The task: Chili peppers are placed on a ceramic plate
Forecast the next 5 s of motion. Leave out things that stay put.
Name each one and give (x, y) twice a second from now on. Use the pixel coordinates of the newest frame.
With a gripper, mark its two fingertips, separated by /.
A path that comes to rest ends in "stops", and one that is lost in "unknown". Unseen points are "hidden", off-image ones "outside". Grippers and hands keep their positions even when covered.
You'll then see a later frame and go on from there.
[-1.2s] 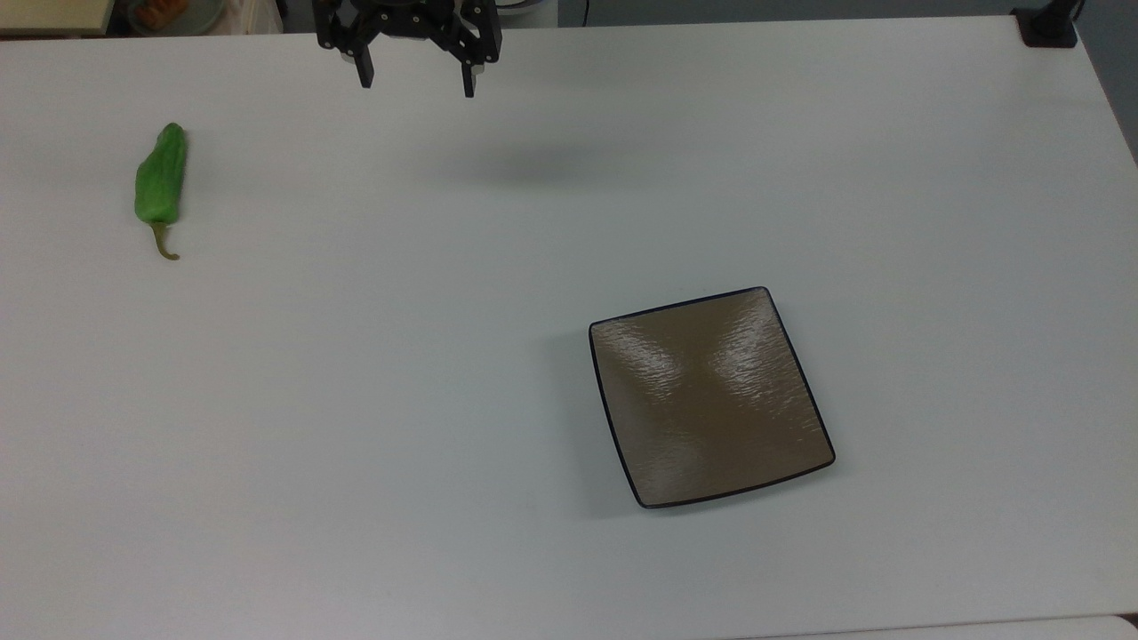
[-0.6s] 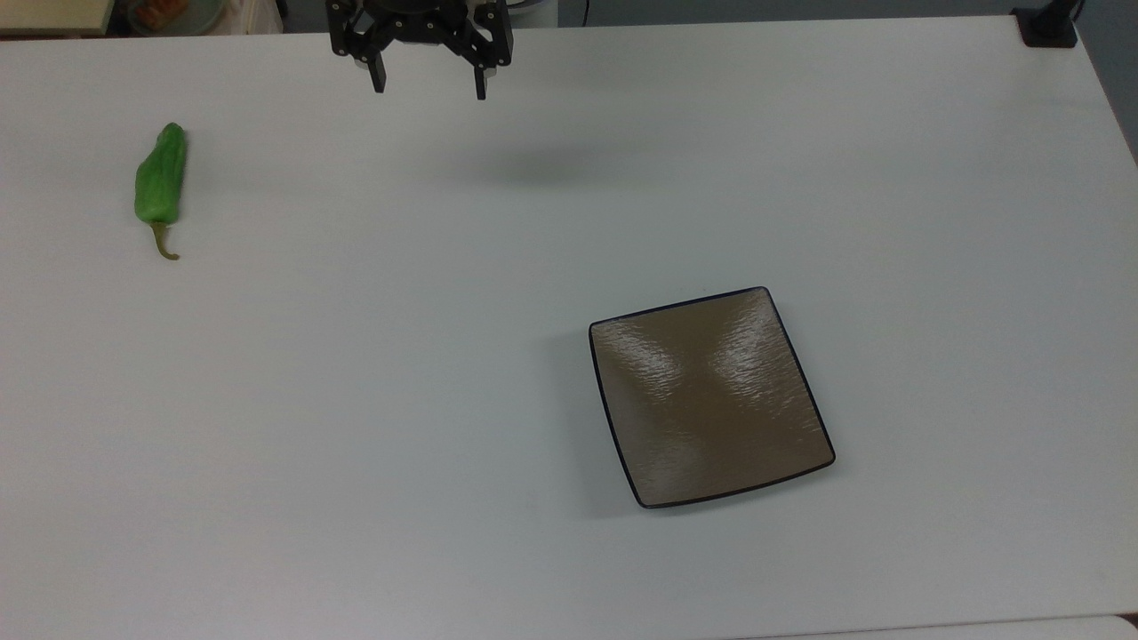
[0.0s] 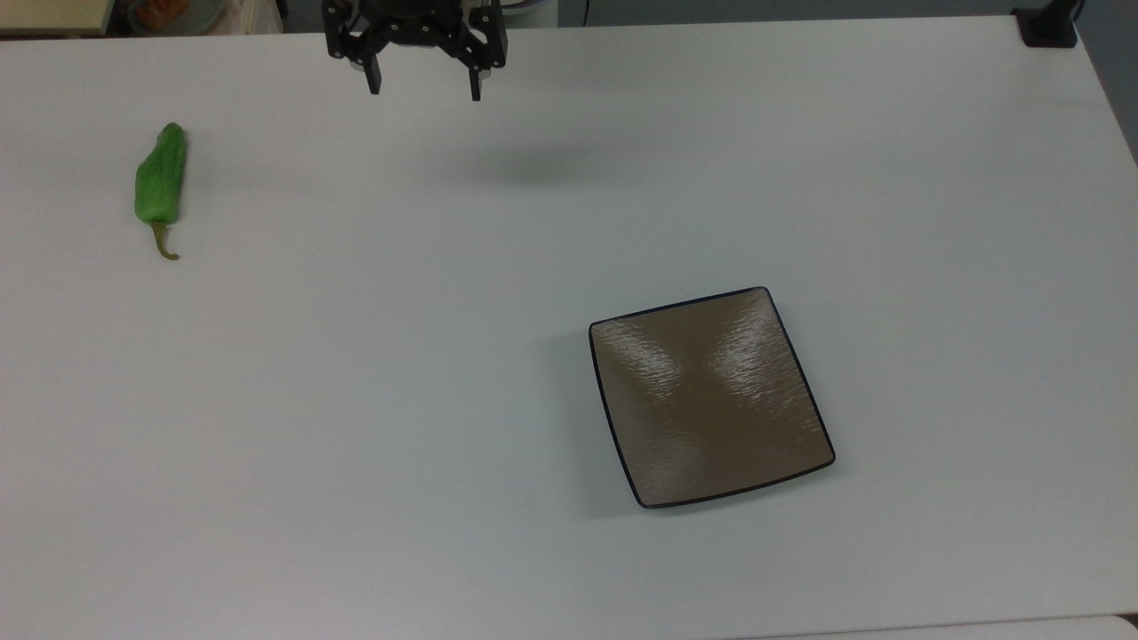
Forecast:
green chili pepper: (162, 185) (162, 185) (162, 185) (162, 185) (162, 185) (161, 185) (166, 189) (214, 223) (373, 277) (493, 303) (599, 342)
gripper: (382, 89)/(474, 94) (295, 93)/(386, 100) (172, 102)/(261, 109) (111, 121)/(197, 127) (120, 165)/(198, 171) (137, 179)/(185, 183) (144, 184)/(172, 185) (204, 227)/(234, 228) (365, 278)/(394, 280) (489, 301)/(517, 304) (592, 344)/(622, 348)

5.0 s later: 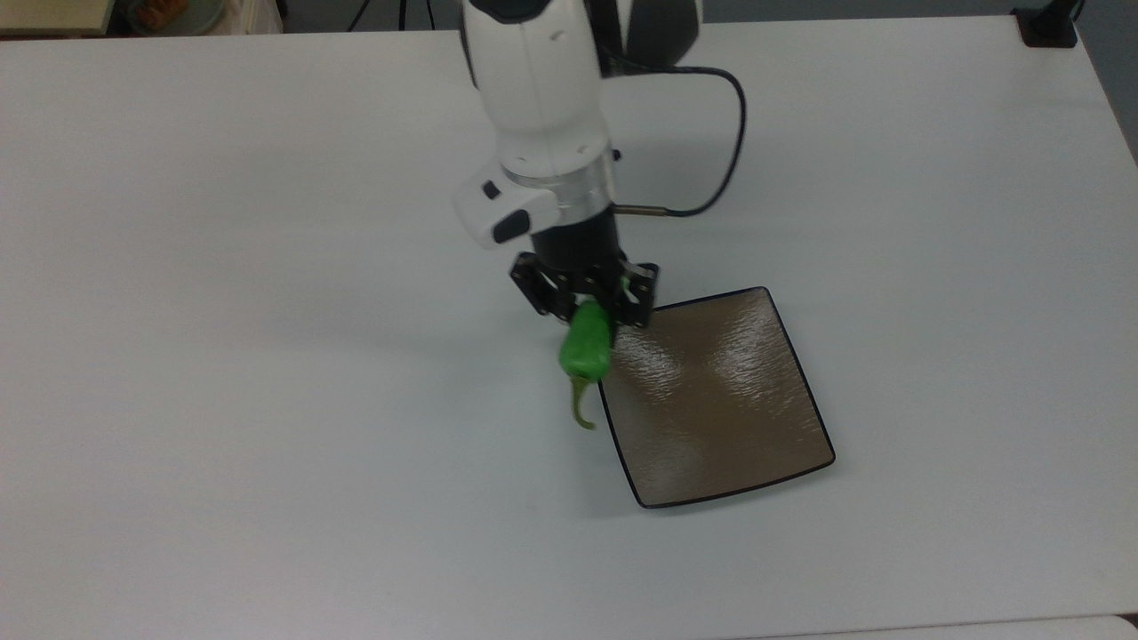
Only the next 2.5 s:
green chili pepper: (589, 338) (657, 377) (692, 407) stops
gripper: (584, 339)/(614, 343) (667, 384)/(710, 387) (642, 377)/(727, 383) (572, 266)/(658, 265) (449, 170)/(534, 180) (396, 89)/(485, 103)

